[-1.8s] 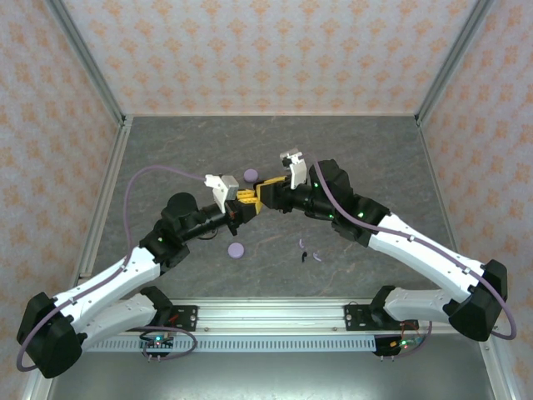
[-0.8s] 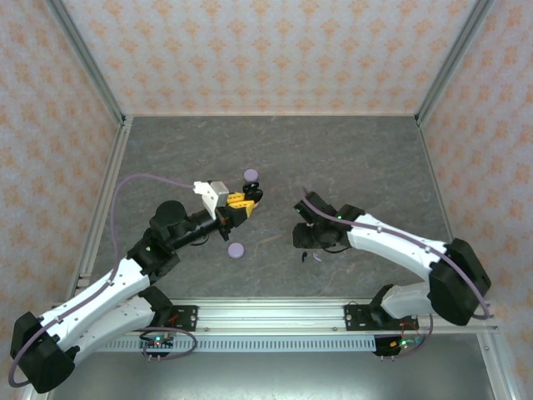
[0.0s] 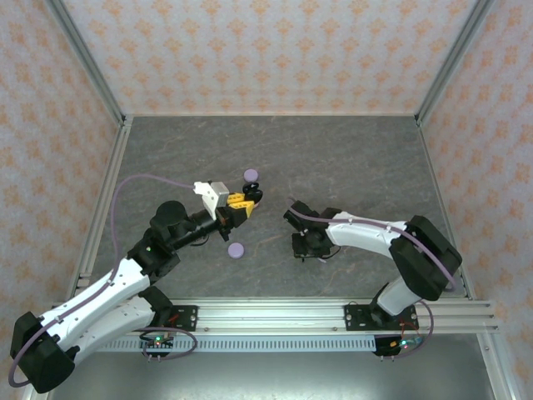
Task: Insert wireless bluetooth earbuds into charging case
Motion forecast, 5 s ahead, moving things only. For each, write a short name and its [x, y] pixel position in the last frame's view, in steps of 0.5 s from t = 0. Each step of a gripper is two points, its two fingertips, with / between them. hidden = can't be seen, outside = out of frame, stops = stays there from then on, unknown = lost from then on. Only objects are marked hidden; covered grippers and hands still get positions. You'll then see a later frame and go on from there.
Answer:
black earbud: [303, 258] [301, 255] hidden hidden [264, 183] [260, 185] [260, 186] [259, 187] hidden hidden hidden
robot's right gripper: [299, 257]/[307, 255] [301, 257]/[305, 256] [296, 222]/[300, 221] [282, 185]/[286, 183] [266, 184]/[268, 180] [262, 187]/[265, 183] [262, 188]/[265, 184] [262, 190]/[265, 186] [258, 196]/[265, 188] [264, 192]/[277, 178] [255, 202]/[262, 191]

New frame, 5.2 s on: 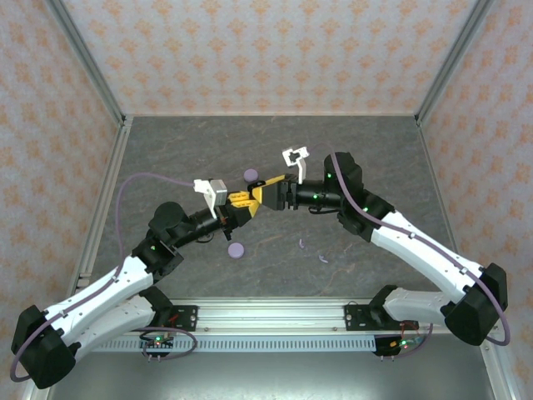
black charging case: [257, 192] [259, 196] [261, 196] [268, 188] hidden hidden hidden [277, 197] [278, 200] stops
robot's left gripper: [256, 198]/[257, 200] [257, 199]/[259, 201] [258, 199]/[260, 202] [267, 192]/[269, 194] [276, 182]/[279, 183] [280, 189]/[283, 189] [276, 192]/[287, 193] [255, 172]/[273, 174] [210, 188]/[230, 184] [188, 198]/[208, 191] [184, 201]/[205, 193]
robot's right gripper: [255, 200]/[260, 189] [260, 198]/[265, 186] [266, 192]/[277, 180] [302, 183]/[330, 177] [317, 193]/[347, 191] [318, 196]/[349, 194] [318, 198]/[348, 194] [303, 208]/[330, 201] [253, 242]/[272, 221] [232, 263]/[241, 235] [233, 265]/[238, 242]

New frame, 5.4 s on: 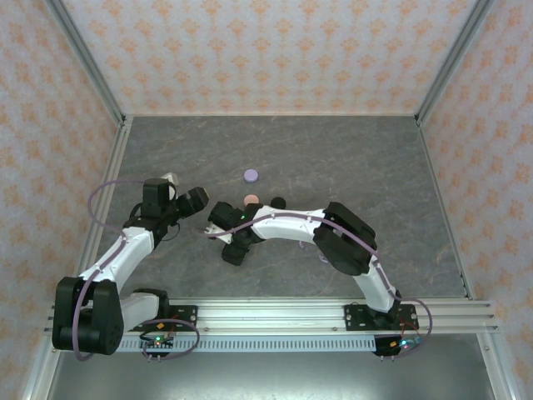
purple charging case: hidden hidden [249, 209] [252, 198] hidden hidden [255, 191] [253, 189] [254, 189] [255, 192] [255, 195]
robot's left gripper: [184, 201]/[205, 193] [188, 201]/[208, 193] [214, 192]/[230, 189] [226, 179]/[239, 185] [246, 186]/[255, 193] [254, 191]/[258, 195] [256, 193]/[259, 195] [251, 187]/[254, 189] [251, 187]/[254, 191] [252, 193]/[254, 197] [252, 194]/[254, 199]
robot's right gripper: [234, 262]/[238, 245] [243, 258]/[246, 246] [250, 215]/[255, 201] [250, 206]/[254, 191] [250, 205]/[254, 191] [250, 204]/[254, 190] [252, 208]/[257, 189] [267, 208]/[279, 180] [270, 205]/[279, 182] [265, 211]/[264, 191] [262, 206]/[261, 201]

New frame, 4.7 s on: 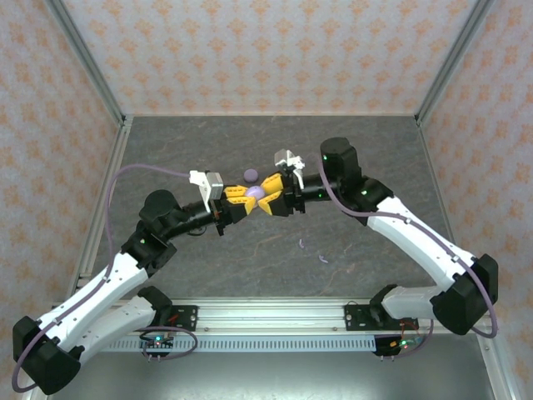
robot's left gripper: [252, 194]/[254, 198] [252, 194]/[255, 200] [252, 194]/[256, 204] [254, 197]/[255, 201] [254, 197]/[256, 200] [255, 197]/[256, 201] [255, 198]/[257, 202] [255, 202]/[256, 205] stops
robot's right gripper: [262, 209]/[260, 195] [262, 206]/[262, 201] [263, 204]/[263, 200] [266, 208]/[266, 191] [265, 201]/[268, 179] [266, 187]/[272, 164] [289, 187]/[304, 172] [312, 237]/[326, 233] [312, 257]/[322, 254] [314, 258]/[322, 256] [316, 261]/[323, 259]

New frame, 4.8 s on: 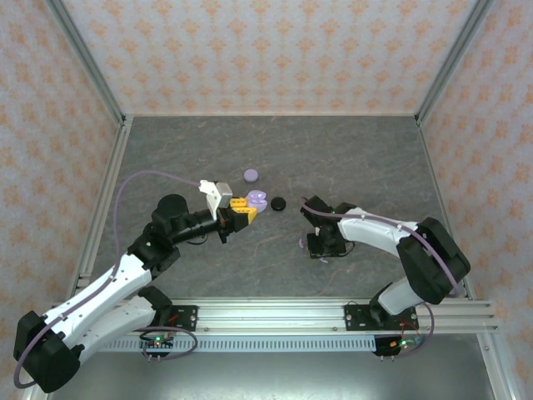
purple charging case: [257, 201] [257, 201] [256, 197] [252, 186] [252, 186] stops
purple earbud: [323, 259] [324, 260] hidden hidden hidden hidden [252, 178] [255, 181] [258, 185] [259, 186] [261, 188]
robot's left gripper: [254, 206]/[256, 209] [254, 206]/[256, 209] [253, 201]/[255, 204] [250, 190]/[252, 193] stops
robot's right gripper: [315, 259]/[322, 257] [317, 261]/[322, 260] [296, 224]/[300, 224] [272, 173]/[275, 172] [255, 175]/[258, 174] [254, 180]/[257, 179] [254, 183]/[257, 182] [256, 187]/[259, 186] [261, 190]/[265, 189] [261, 190]/[264, 189] [266, 196]/[269, 193]

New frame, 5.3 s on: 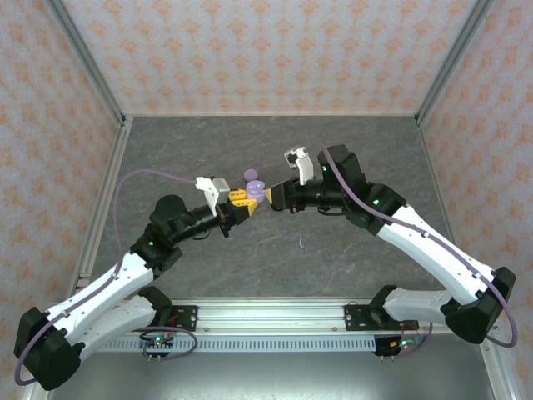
purple earbud: [262, 191] [264, 195] [267, 197] [272, 197] [277, 196] [281, 196] hidden hidden hidden hidden hidden
robot's left gripper: [254, 196]/[256, 199] [256, 198]/[258, 201] [258, 203]/[259, 206] [260, 206]/[262, 209] [262, 206]/[263, 210] [254, 195]/[256, 198] [253, 188]/[255, 191] [255, 189]/[257, 192] [251, 190]/[253, 192] stops
robot's right gripper: [267, 198]/[270, 195] [264, 203]/[266, 200] [270, 209]/[273, 205] [271, 213]/[273, 209] [270, 213]/[272, 209] [284, 208]/[286, 204] [276, 214]/[278, 211] [276, 213]/[278, 210] [307, 237]/[310, 235] [308, 241]/[314, 238] [314, 242]/[322, 238]

